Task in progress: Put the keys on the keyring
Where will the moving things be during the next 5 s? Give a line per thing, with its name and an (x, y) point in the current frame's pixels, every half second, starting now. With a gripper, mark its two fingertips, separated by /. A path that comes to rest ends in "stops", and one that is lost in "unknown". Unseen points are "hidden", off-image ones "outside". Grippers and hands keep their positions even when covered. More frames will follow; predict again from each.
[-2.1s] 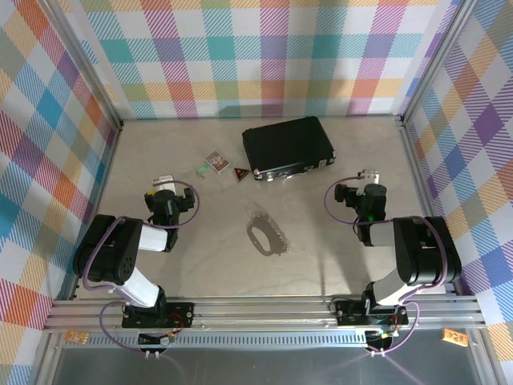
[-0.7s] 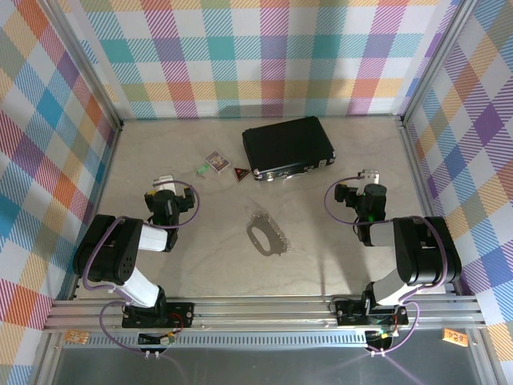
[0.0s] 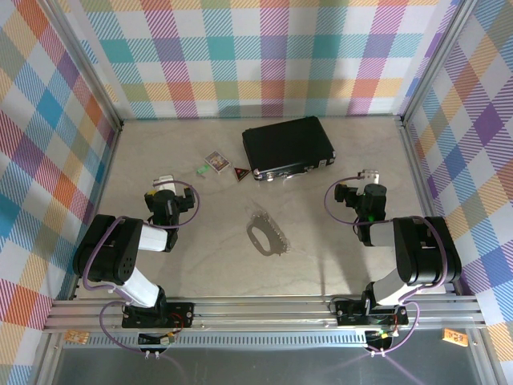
key with green tag: (201, 171) (201, 171) (201, 171) (201, 171) (201, 171) (201, 171) (201, 171) (201, 171) (201, 171) (206, 180) (212, 200)
robot's left gripper: (156, 191)/(184, 187) (156, 191)/(184, 187) (156, 191)/(184, 187) (155, 190)/(183, 185) (158, 178)/(185, 171) (178, 170)/(201, 160) (188, 169)/(194, 165) (196, 165)/(196, 164) (198, 167)/(199, 166) (202, 174)/(203, 173) (210, 194)/(212, 194)
robot's right gripper: (343, 183)/(370, 185) (343, 183)/(370, 185) (343, 183)/(370, 185) (343, 182)/(370, 183) (346, 171)/(374, 175) (323, 185)/(350, 187) (304, 196)/(331, 195) (303, 199)/(330, 196) (307, 198)/(334, 195) (313, 197)/(342, 195) (317, 196)/(346, 194)

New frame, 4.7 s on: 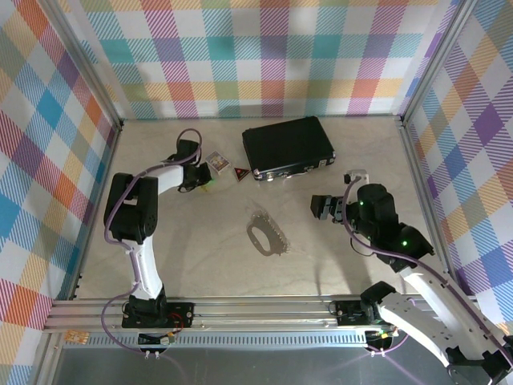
key with green tag: (208, 185) (214, 210) (218, 225) stops
robot's left gripper: (204, 180)/(206, 179) (213, 205)/(214, 205) (209, 216)/(215, 214) (224, 217)/(234, 216) (241, 219)/(249, 219) (257, 239)/(265, 242) (268, 248)/(277, 253) (275, 249)/(285, 256) (273, 252)/(282, 258) (277, 251)/(283, 256) (279, 252)/(282, 254)
robot's right gripper: (315, 197)/(344, 194) (316, 198)/(344, 196) (313, 209)/(340, 208) (297, 224)/(322, 223) (292, 232)/(315, 230) (298, 235)/(323, 233) (308, 233)/(333, 236) (314, 229)/(337, 233) stops

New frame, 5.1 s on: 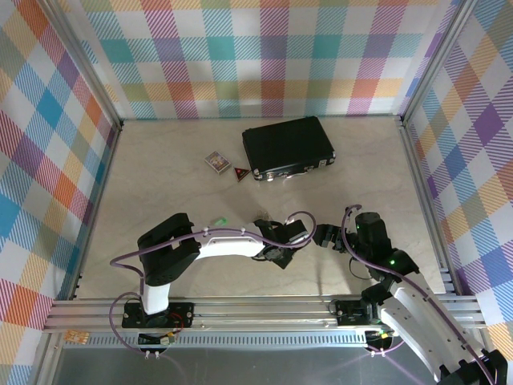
metal keyring plate with rings: (267, 233) (267, 233) hidden (264, 263) (266, 248) (264, 246) (263, 247) (264, 249) (264, 250) (264, 252) (262, 255)
robot's left gripper: (280, 252)/(282, 253) (281, 252)/(281, 252) (275, 248)/(275, 248) (265, 238)/(265, 238) (261, 234)/(261, 234) (264, 241)/(264, 242) (264, 246)/(264, 247) stops
robot's right gripper: (316, 230)/(339, 234) (316, 230)/(339, 234) (313, 231)/(334, 232) (304, 226)/(318, 217) (298, 231)/(303, 211) (283, 240)/(283, 221) (277, 250)/(275, 237) (272, 256)/(270, 244) (269, 253)/(268, 244) (266, 252)/(266, 247) (265, 248)/(265, 248)

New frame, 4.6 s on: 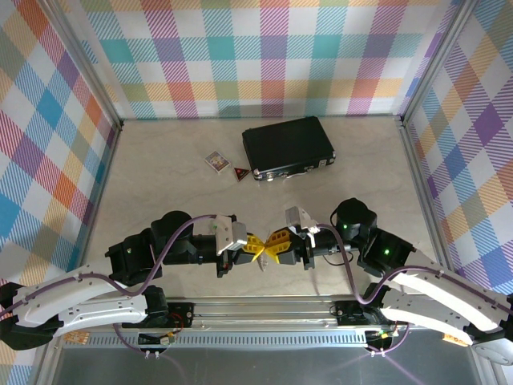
metal keyring plate with rings: (264, 253) (261, 256) (259, 259) (257, 258) (256, 254) (257, 261) (256, 255) (256, 256) (256, 257) (255, 256) (247, 254)
robot's left gripper: (264, 247)/(264, 248) (263, 246)/(263, 247) (247, 240)/(250, 254) (245, 241)/(247, 253) (255, 243)/(257, 251) (255, 246)/(255, 250) (254, 247)/(255, 249) (254, 248)/(254, 248) (254, 248)/(254, 248) (253, 243)/(253, 243) (238, 236)/(238, 237)
robot's right gripper: (266, 252)/(265, 247) (265, 248)/(265, 247) (265, 245)/(265, 245) (260, 248)/(260, 248) (259, 249)/(259, 249) (259, 251)/(259, 250) (259, 250)/(259, 249) (259, 249)/(259, 249) (259, 249)/(259, 249) (259, 258)/(258, 229) (251, 233)/(261, 203)

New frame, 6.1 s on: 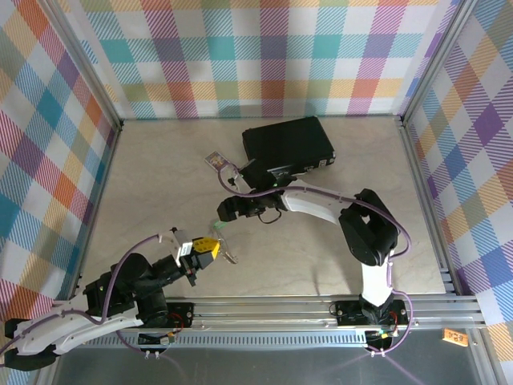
key with green tag: (218, 225) (218, 225) (218, 225) (218, 225) (218, 225) (212, 227) (211, 227) (211, 227) (210, 229) (212, 235) (219, 243)
metal keyring plate with rings: (226, 249) (225, 253) (224, 256) (223, 257) (223, 257) (224, 257) (224, 260) (224, 264) stops
robot's right gripper: (221, 217)/(238, 213) (219, 228)/(231, 226) (214, 228)/(224, 227) (212, 228)/(220, 227) (211, 228)/(217, 228) (208, 229)/(215, 228) (206, 231)/(214, 230) (189, 218)/(198, 216) (193, 225)/(202, 222) (200, 234)/(208, 231) (210, 237)/(215, 233)

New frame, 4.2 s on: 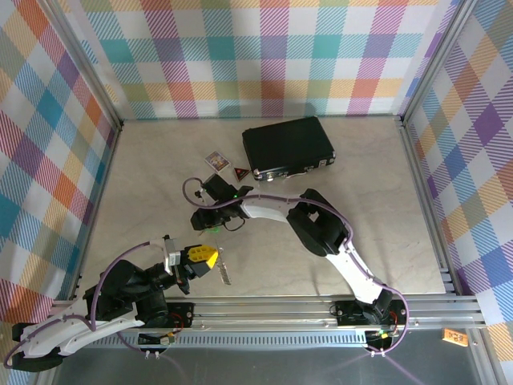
key with green tag: (209, 230) (213, 239) (228, 245) (251, 252) (263, 256) stops
robot's right gripper: (194, 227)/(203, 225) (204, 236)/(210, 233) (215, 238)/(220, 235) (244, 248)/(249, 245) (254, 252)/(261, 246) (257, 248)/(267, 243) (262, 252)/(271, 251) (263, 255)/(270, 254) (262, 254)/(268, 254) stops

